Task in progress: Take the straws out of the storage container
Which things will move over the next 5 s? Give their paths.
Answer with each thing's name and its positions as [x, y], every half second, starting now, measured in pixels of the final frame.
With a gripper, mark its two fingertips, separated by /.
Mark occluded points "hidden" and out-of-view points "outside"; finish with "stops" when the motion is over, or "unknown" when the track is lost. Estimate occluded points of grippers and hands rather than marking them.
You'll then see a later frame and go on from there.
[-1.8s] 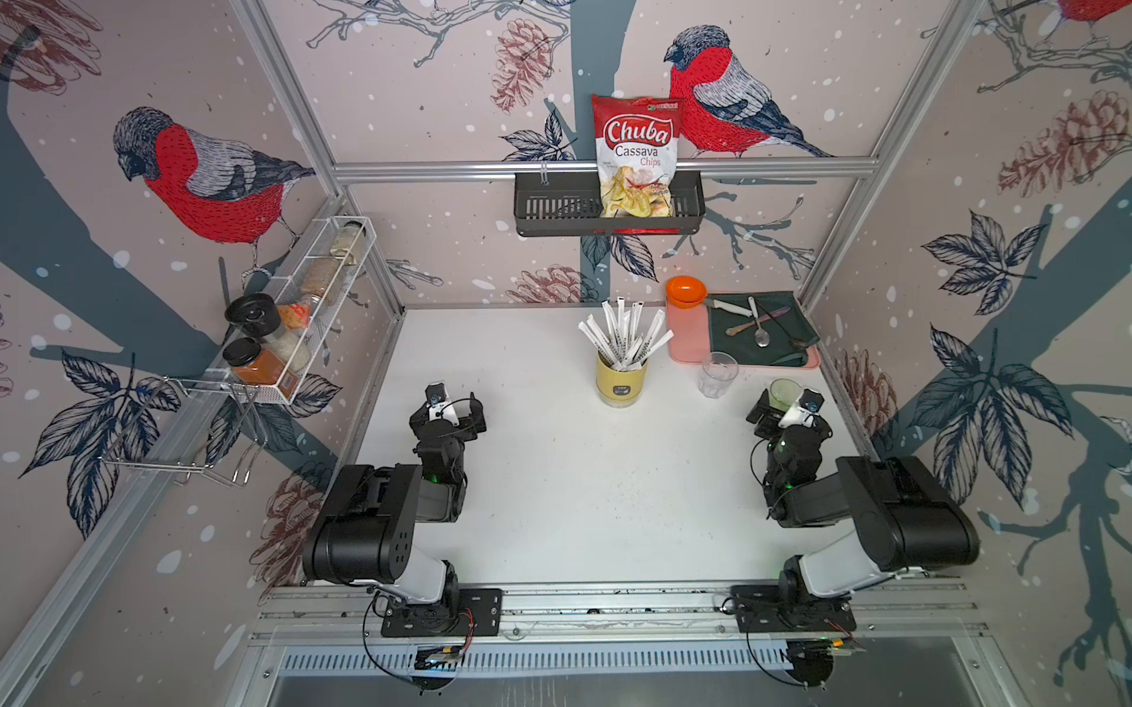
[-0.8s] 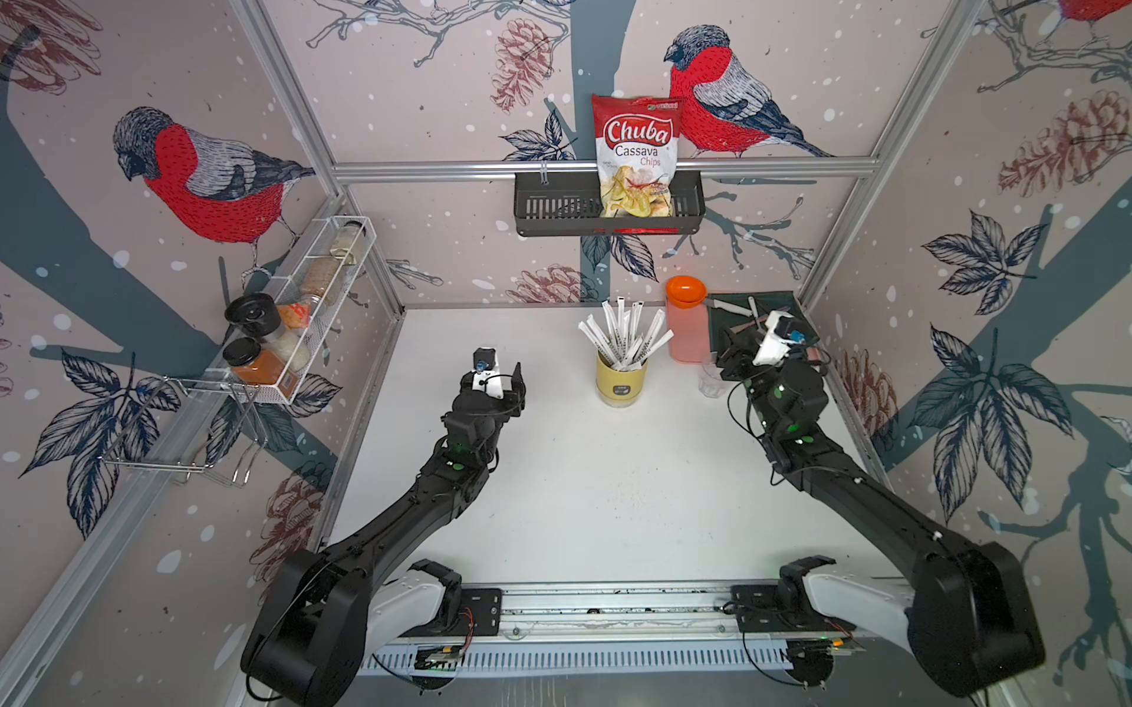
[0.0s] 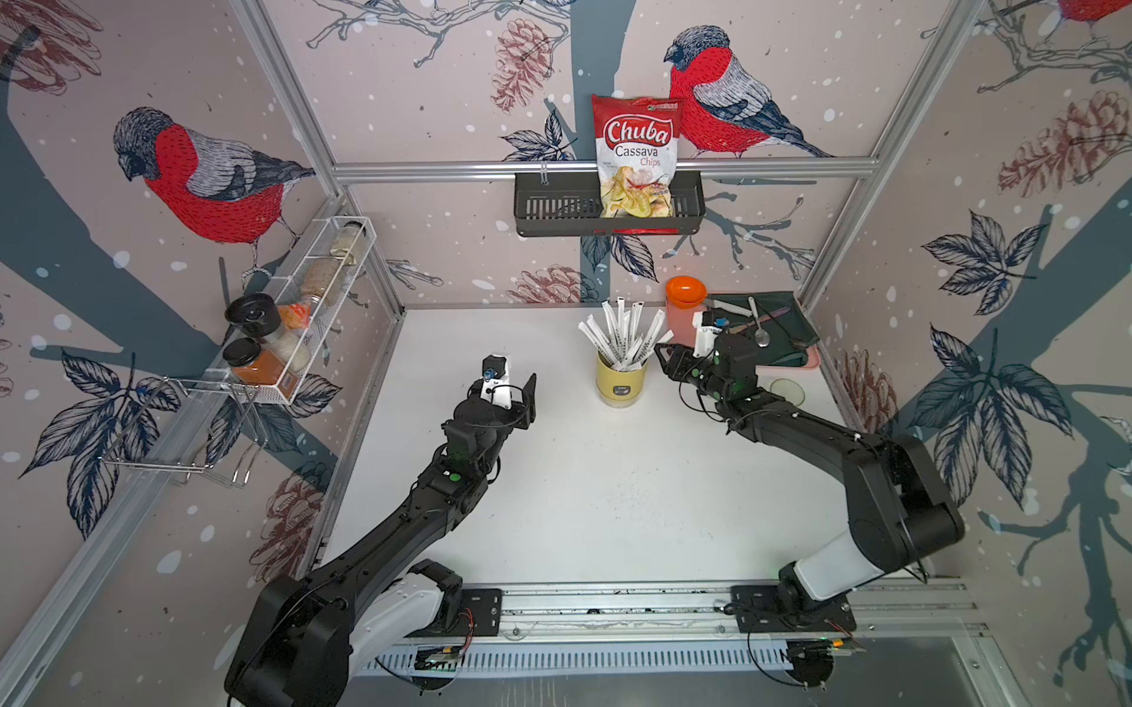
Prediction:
white paper-wrapped straw: [640, 359] [640, 359] [640, 359] [642, 355] [659, 349] [670, 378] [666, 441] [661, 485] stops
robot's right gripper: [656, 347]/[667, 349] [654, 346]/[660, 347] [651, 343]/[656, 344] [656, 340]/[656, 340] [671, 328]/[672, 328] [718, 310]/[719, 310] [681, 408]/[682, 408] [656, 449]/[657, 449] [655, 453]/[655, 453] [648, 449]/[651, 449] [644, 448]/[653, 448]

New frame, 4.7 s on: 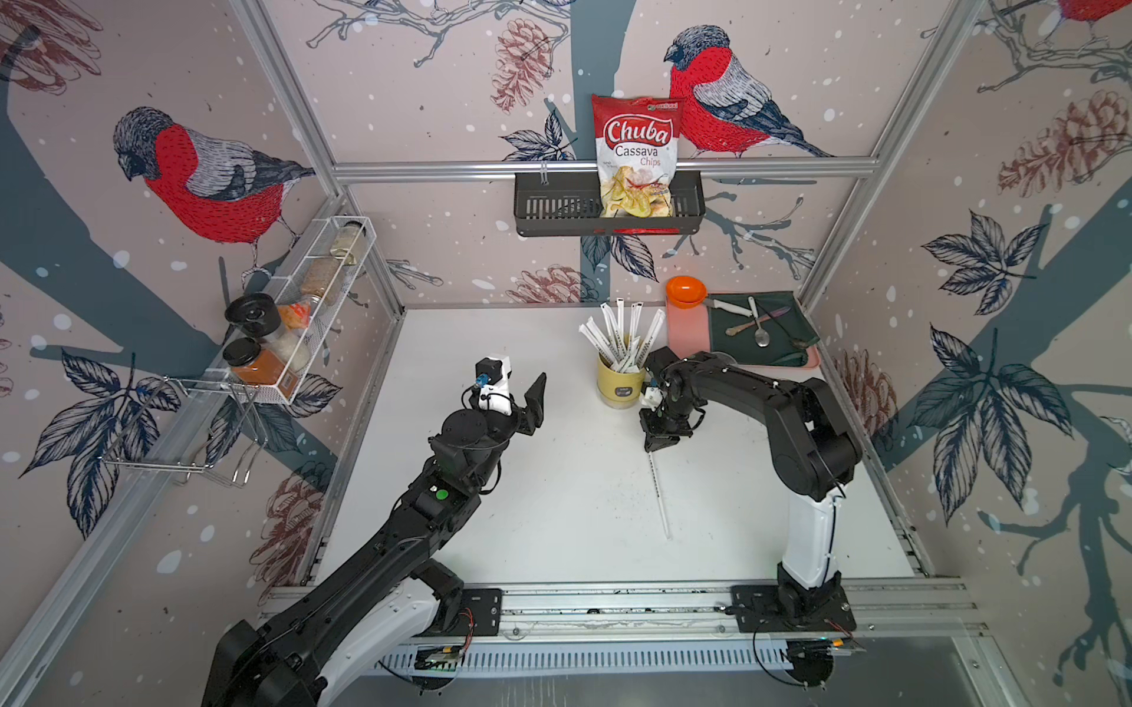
white paper-wrapped straw: [608, 355] [608, 355] [608, 355] [608, 355] [608, 355] [608, 355] [608, 353] [607, 349] [601, 344] [586, 348] [573, 411]
robot's left gripper: [511, 368]/[543, 375] [511, 369]/[544, 376] [560, 364]/[582, 375] [600, 364]/[614, 378] [604, 360]/[617, 373] [604, 354]/[616, 365] [609, 353]/[619, 363] [614, 348]/[616, 350] [603, 327]/[605, 328] [571, 299]/[573, 300] [577, 391]/[579, 391]
robot's right gripper: [646, 450]/[650, 450] [645, 440]/[655, 440] [685, 418]/[695, 419] [694, 401]/[704, 401] [695, 397]/[706, 397] [695, 394]/[706, 394] [697, 393]/[707, 393] stops

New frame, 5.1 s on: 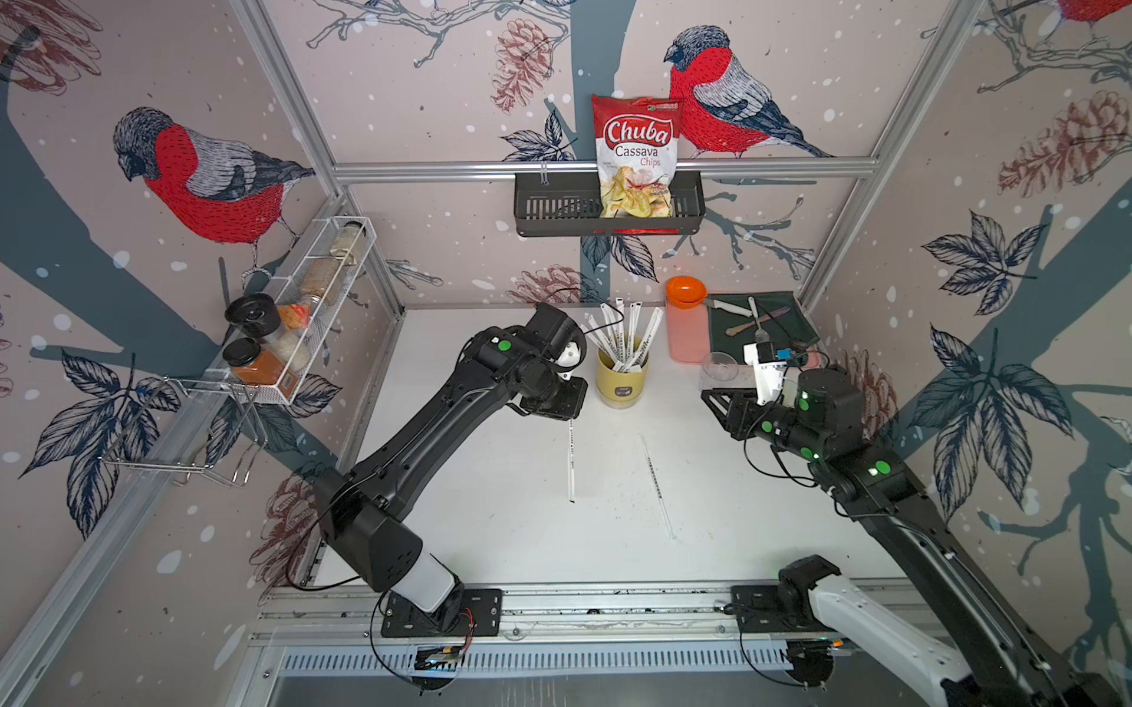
white paper-wrapped straw: [571, 442] [578, 484] [571, 490] stops
robot's left gripper: [576, 412]/[578, 412] [584, 453]/[586, 453] [571, 459]/[573, 459] [565, 452]/[574, 452] [563, 433]/[572, 433] [568, 393]/[575, 393] [578, 358]/[592, 364] [595, 342]/[606, 346] [603, 341]/[606, 342] [599, 330]/[600, 330] [594, 316]/[595, 317]
robot's right gripper: [703, 393]/[713, 392] [688, 413]/[696, 413] [689, 413]/[696, 412] [689, 413]/[696, 412] [692, 404]/[700, 403] [664, 385]/[673, 383] [669, 366]/[680, 366] [678, 368]/[689, 368] stops

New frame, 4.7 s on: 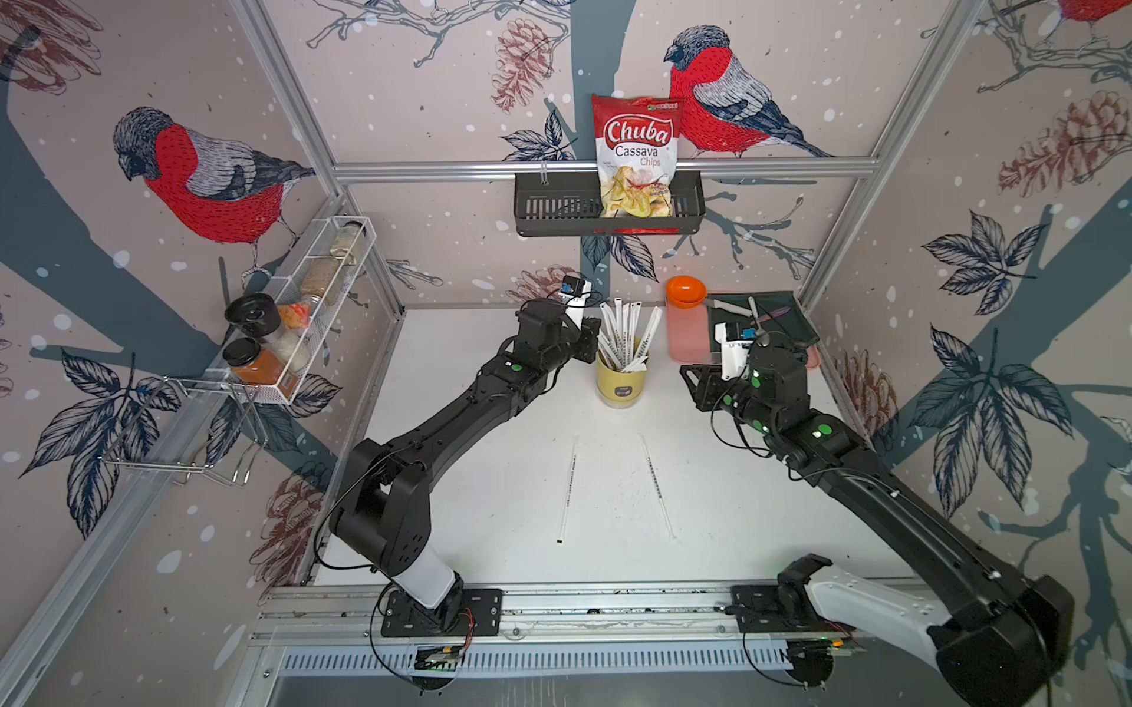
white paper-wrapped straw: [600, 343] [592, 332] [566, 338] [542, 382] [546, 449] [548, 477] [554, 487] stops
robot's left gripper: [599, 321]/[600, 322] [593, 310]/[594, 310] [567, 309]/[568, 309] [541, 352]/[542, 352] [553, 425]/[554, 425] [562, 450]/[563, 450] [558, 452]/[559, 452] [558, 443]/[565, 443] [557, 429]/[564, 430] [548, 370]/[556, 371] [538, 362]/[547, 364]
robot's right gripper: [682, 369]/[692, 368] [684, 368]/[694, 367] [686, 370]/[696, 369] [681, 373]/[691, 372] [682, 385]/[692, 384] [678, 392]/[687, 391] [675, 394]/[685, 393] [676, 394]/[686, 393] [677, 393]/[687, 392] [673, 356]/[683, 356] [653, 333]/[663, 334]

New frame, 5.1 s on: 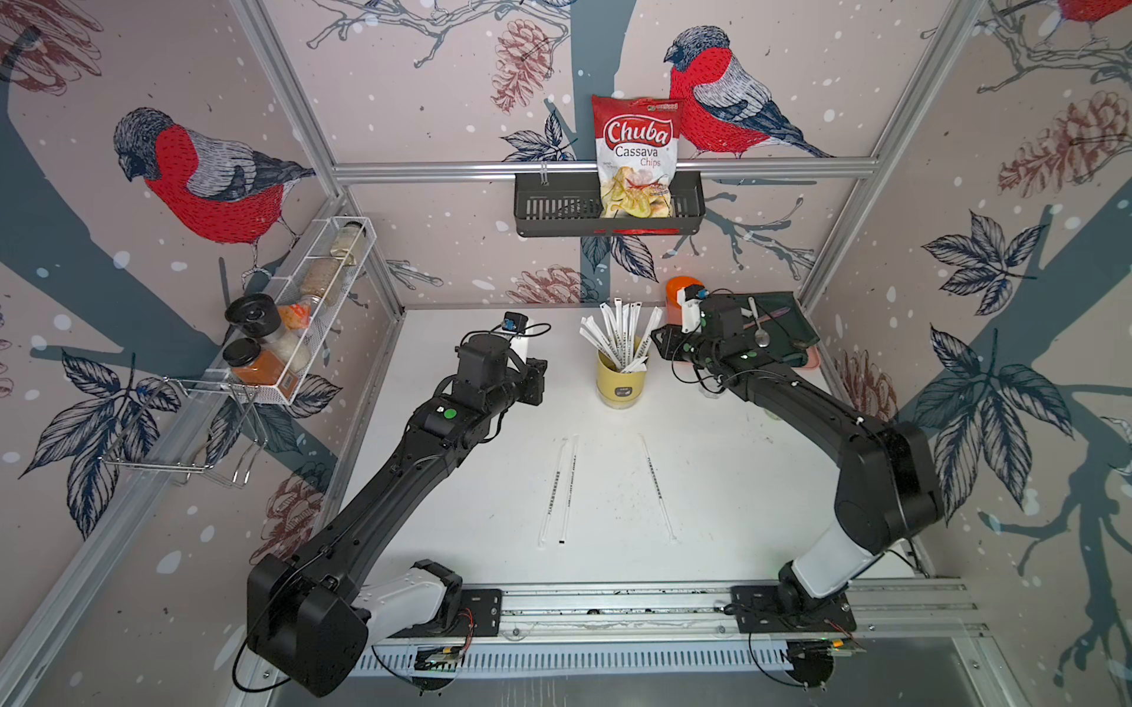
white paper-wrapped straw: [640, 348] [640, 348] [640, 348] [640, 347] [647, 339] [670, 325] [677, 385] [677, 452] [675, 492] [669, 488] [668, 484]
robot's right gripper: [652, 333]/[662, 334] [649, 338]/[656, 339] [648, 335]/[652, 335] [649, 334]/[650, 334] [656, 329]/[657, 329] [681, 311]/[682, 311] [721, 324]/[722, 324] [678, 425]/[679, 425] [669, 462]/[669, 462] [661, 457]/[662, 456] [661, 456]/[662, 456]

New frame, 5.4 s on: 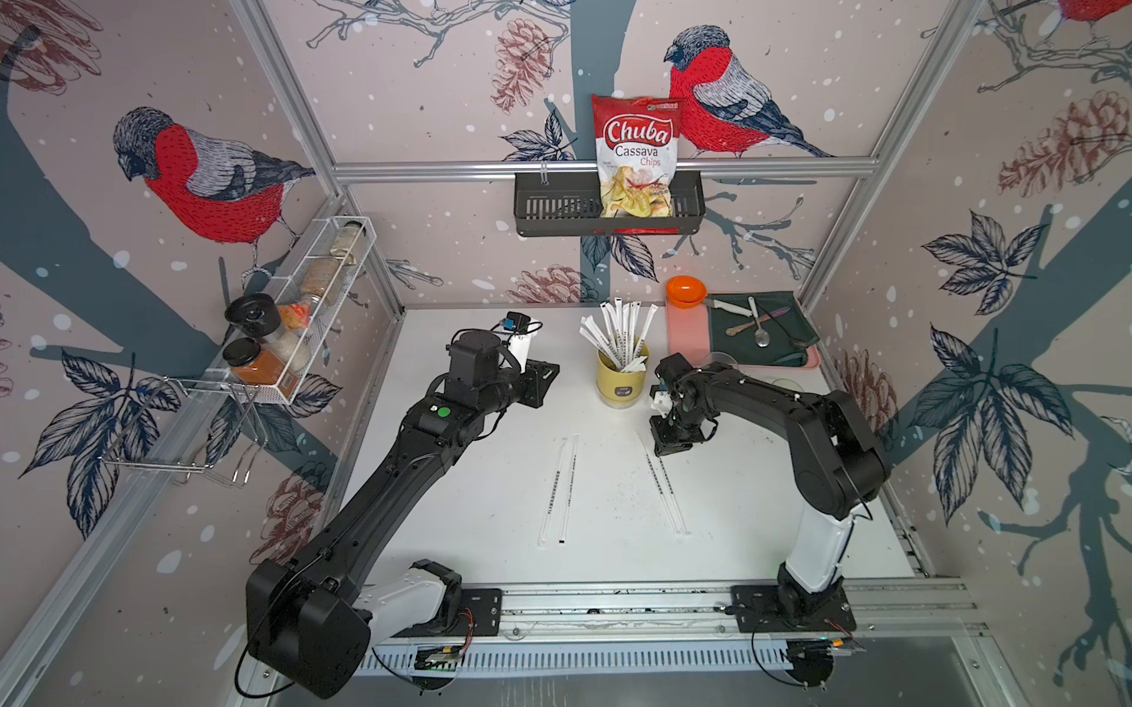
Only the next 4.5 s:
robot's left gripper: [550, 366]/[558, 368] [548, 367]/[557, 369] [598, 380]/[606, 385] [624, 370]/[627, 373] [626, 366]/[629, 369] [630, 372]/[634, 376] [629, 370]/[636, 376] [636, 366]/[644, 373] [636, 362]/[645, 369] [637, 360]/[641, 363]
robot's right gripper: [656, 454]/[661, 454] [662, 437]/[672, 437] [699, 400]/[709, 401] stops

